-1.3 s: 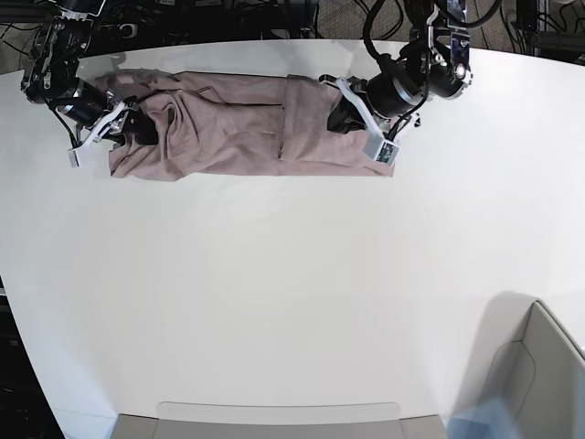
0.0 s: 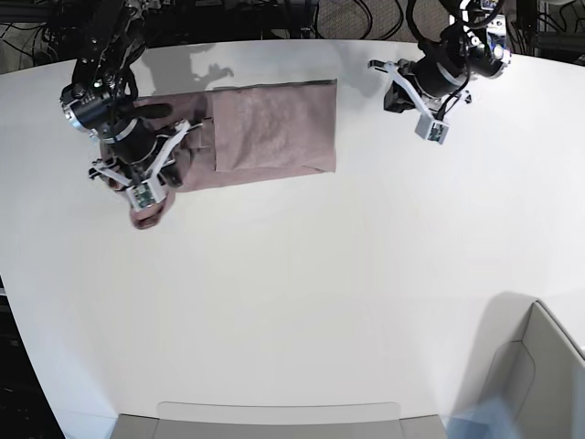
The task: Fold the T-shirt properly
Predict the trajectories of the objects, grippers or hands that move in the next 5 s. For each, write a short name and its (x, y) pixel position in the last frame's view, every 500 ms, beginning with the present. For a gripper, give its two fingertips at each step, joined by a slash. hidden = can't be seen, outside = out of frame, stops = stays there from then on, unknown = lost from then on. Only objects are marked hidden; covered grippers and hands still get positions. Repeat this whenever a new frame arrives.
pink T-shirt: (229, 138) (252, 140) (261, 142) (262, 139) (264, 137) (266, 134) (267, 130) (268, 129) (269, 129) (270, 129) (329, 190)
robot's left gripper: (384, 104)/(383, 104) (405, 111)/(404, 111) (405, 110)/(404, 110) (405, 111)/(404, 111) (403, 106)/(403, 106) (403, 105)/(402, 105) (402, 113)/(402, 112) (402, 113)/(402, 113) (366, 138)/(365, 138) (275, 91)/(275, 90) (376, 174)/(375, 173)
robot's right gripper: (176, 183)/(173, 184) (261, 172)/(258, 174) (312, 155)/(309, 158) (348, 149)/(327, 170) (248, 191)/(247, 191) (330, 104)/(330, 105) (297, 167)/(297, 168) (323, 216)/(322, 217) (222, 232)/(221, 233) (144, 166)/(143, 167) (248, 117)/(247, 118)

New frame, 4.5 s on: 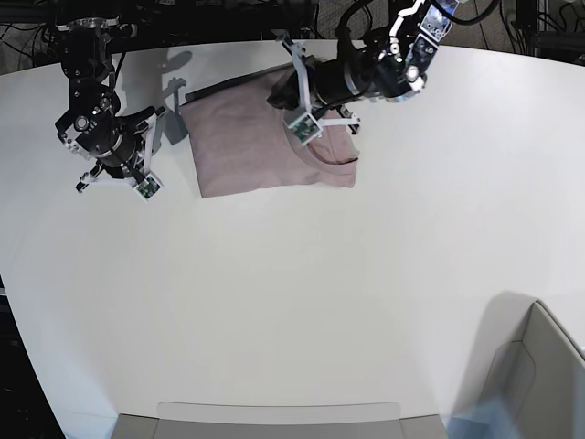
pink T-shirt: (270, 129) (329, 190) (348, 207) (392, 224) (444, 222) (454, 220) stops
robot's left gripper: (275, 91)/(275, 90) (376, 174)/(375, 173) (329, 196)/(329, 195) (350, 213)/(349, 213) (414, 230)/(414, 230) (416, 172)/(415, 172) (423, 47)/(423, 47) outside (385, 11)/(384, 11) (367, 3)/(367, 4) (352, 15)/(352, 15)
robot's right gripper: (144, 166)/(143, 167) (248, 117)/(247, 118) (179, 128)/(179, 128) (155, 111)/(154, 112) (159, 112)/(158, 113) (161, 58)/(161, 59) outside outside outside outside outside

